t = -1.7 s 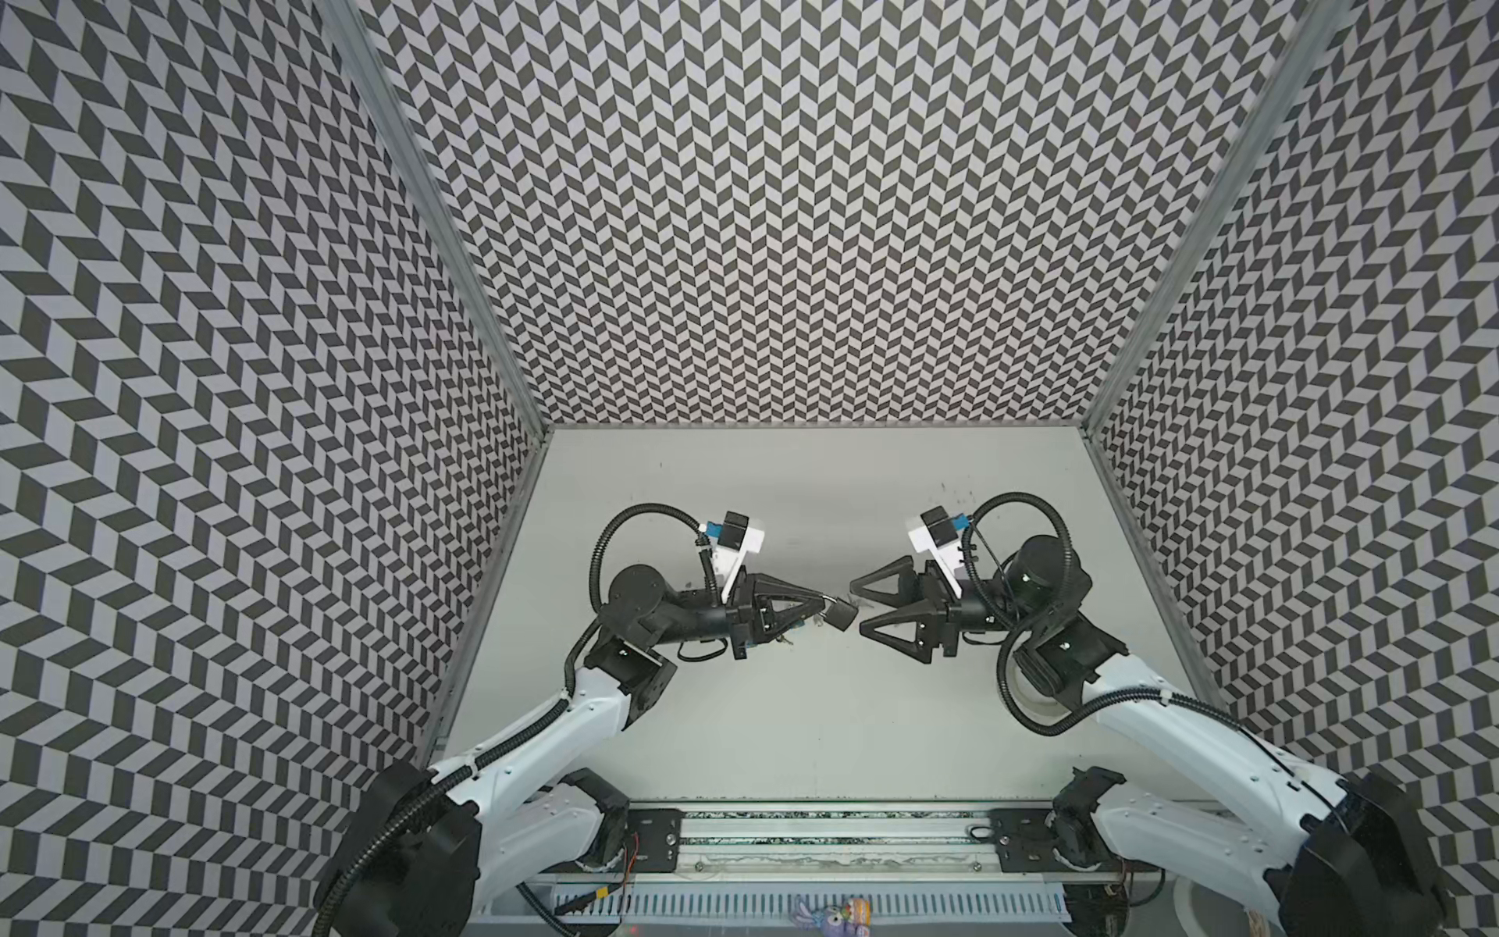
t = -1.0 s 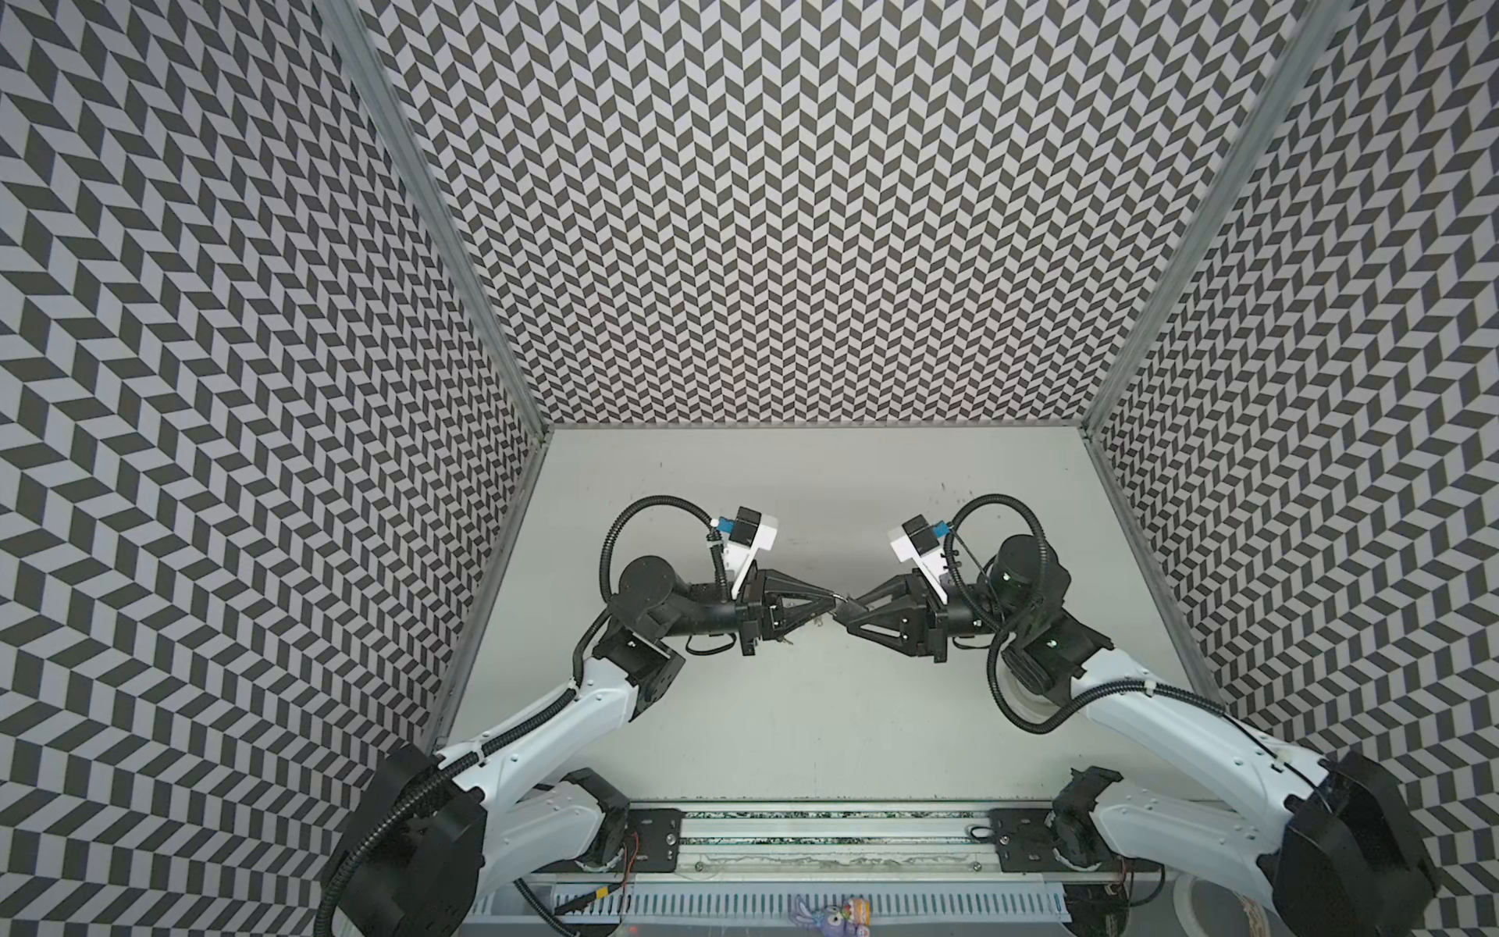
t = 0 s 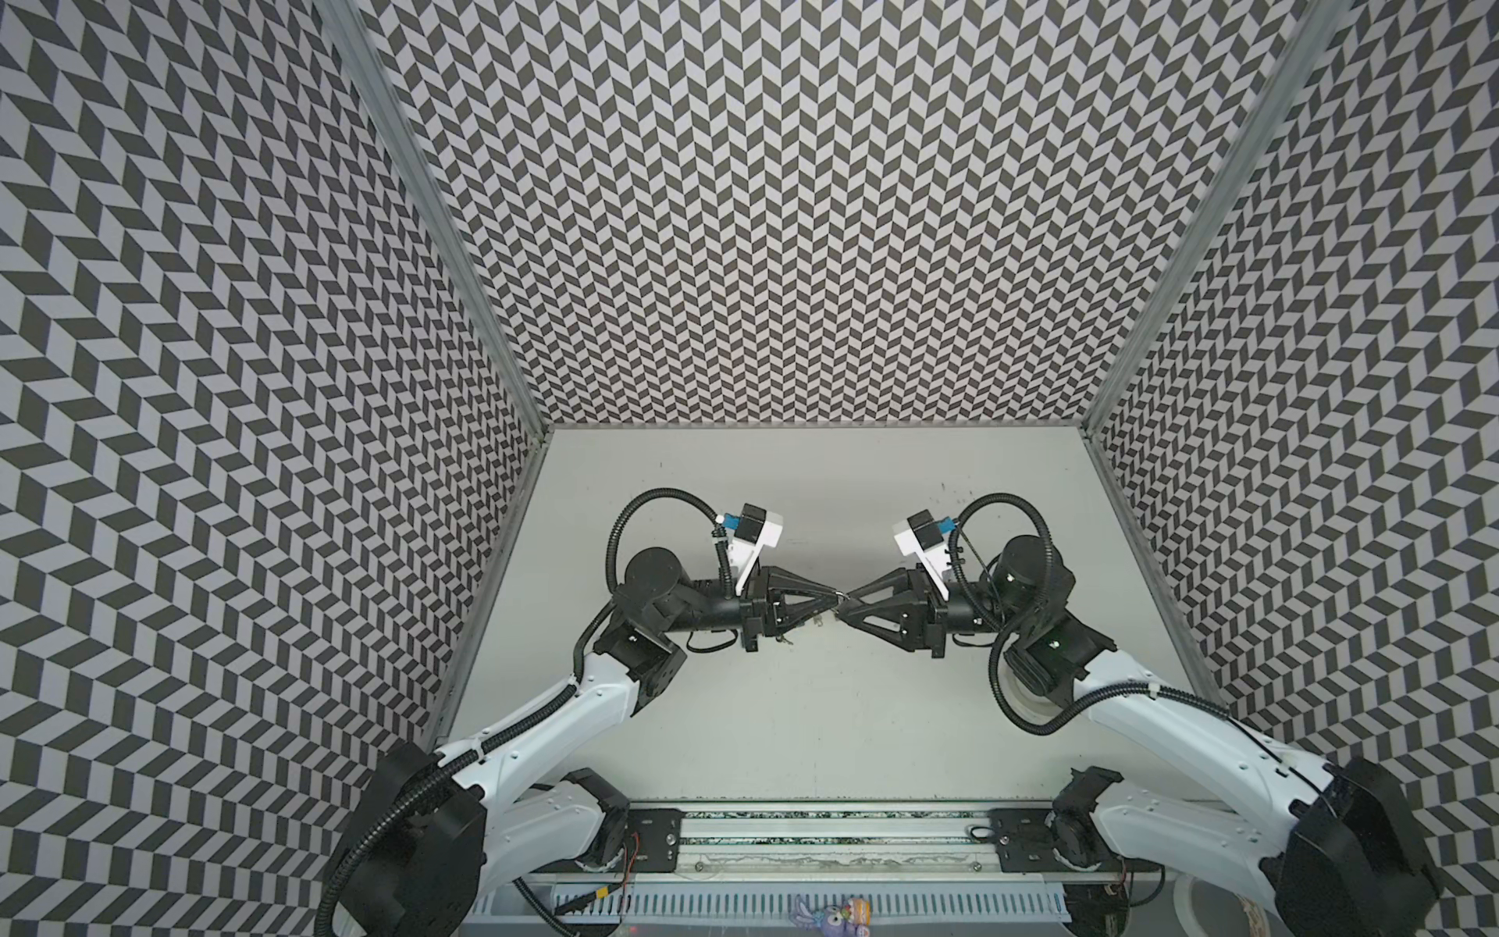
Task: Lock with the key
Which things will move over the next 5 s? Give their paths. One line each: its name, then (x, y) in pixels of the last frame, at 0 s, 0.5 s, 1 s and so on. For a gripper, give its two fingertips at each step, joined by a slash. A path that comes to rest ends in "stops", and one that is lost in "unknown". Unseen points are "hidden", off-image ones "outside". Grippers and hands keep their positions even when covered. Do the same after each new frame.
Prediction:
black padlock: (848, 607) (854, 597) (867, 585) (913, 572) (911, 591) (892, 600) stops
left gripper: (839, 593)/(839, 602) (828, 568)/(837, 591) (810, 545)/(830, 578) (746, 539)/(794, 562) (741, 557)/(795, 575) (745, 567)/(799, 586) (745, 569)/(801, 590) (741, 567)/(797, 587) (703, 551)/(763, 563) (619, 554)/(687, 553) (589, 574)/(659, 565)
right gripper: (843, 597)/(841, 616) (851, 591)/(850, 606) (864, 583)/(864, 595) (911, 567)/(906, 579) (909, 586)/(904, 598) (892, 593)/(888, 604) (886, 595)/(882, 606) (887, 587)/(889, 608) (906, 546)/(920, 584) (977, 515)/(965, 558) (1000, 536)/(986, 581)

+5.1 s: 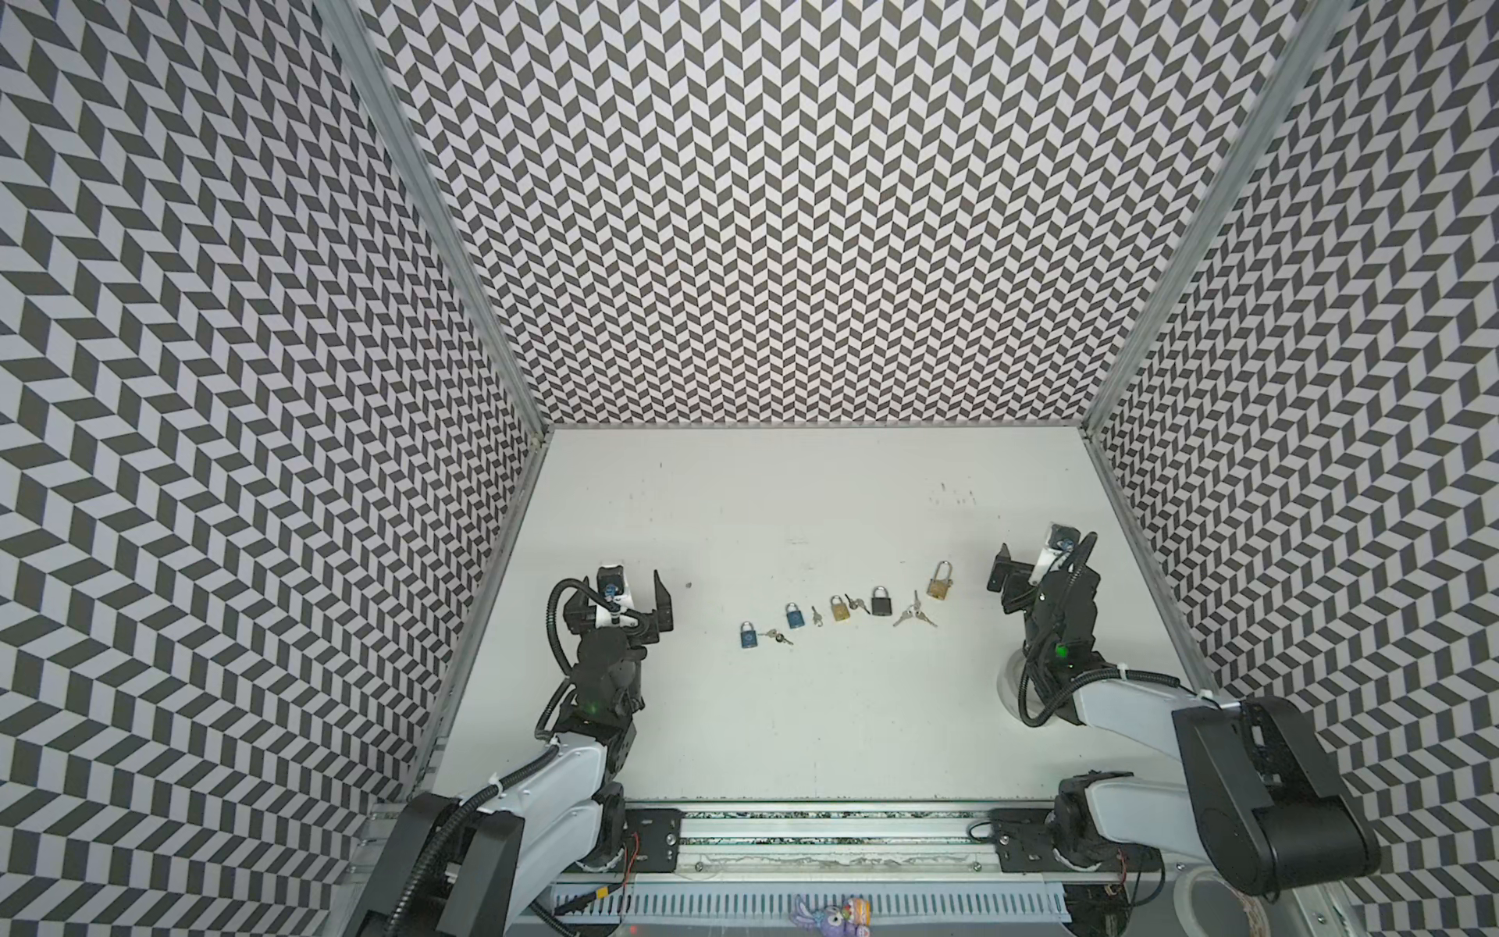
left gripper: (586, 579)/(656, 569) (593, 565)/(660, 560) (626, 550)/(696, 545) (660, 552)/(735, 558) (661, 553)/(736, 559) (656, 554)/(731, 558) (652, 556)/(728, 558) (650, 557)/(727, 559) (647, 558)/(725, 561) (644, 561)/(721, 563) (632, 565)/(712, 562)
right gripper: (1002, 543)/(988, 588) (998, 501)/(981, 541) (942, 555)/(936, 585) (928, 558)/(926, 584) (924, 562)/(922, 587) stops

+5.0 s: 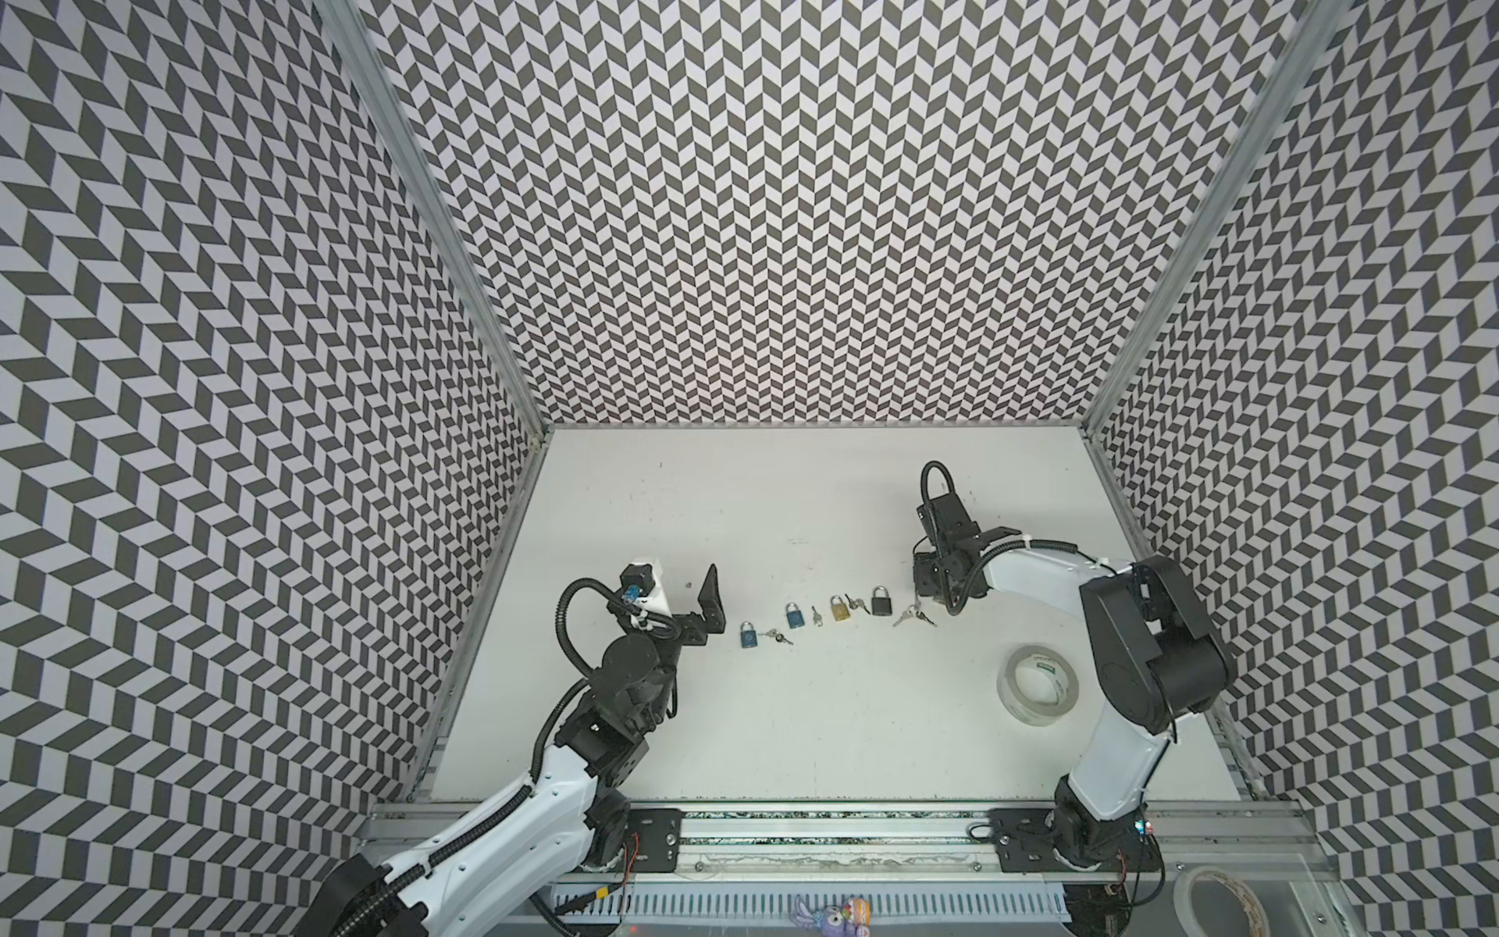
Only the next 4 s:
left gripper: (632, 565)/(712, 562) (597, 565)/(668, 553) (583, 569)/(651, 558) (618, 561)/(688, 556) (632, 558)/(703, 555) (627, 557)/(698, 552) (603, 562)/(675, 553) (575, 571)/(644, 559) (591, 546)/(656, 545)
right gripper: (918, 567)/(918, 595) (967, 525)/(958, 560) (988, 522)/(977, 558) (958, 559)/(947, 584) (935, 568)/(937, 589) (920, 565)/(936, 586) (939, 557)/(948, 583) (995, 542)/(980, 581) (995, 545)/(984, 593)

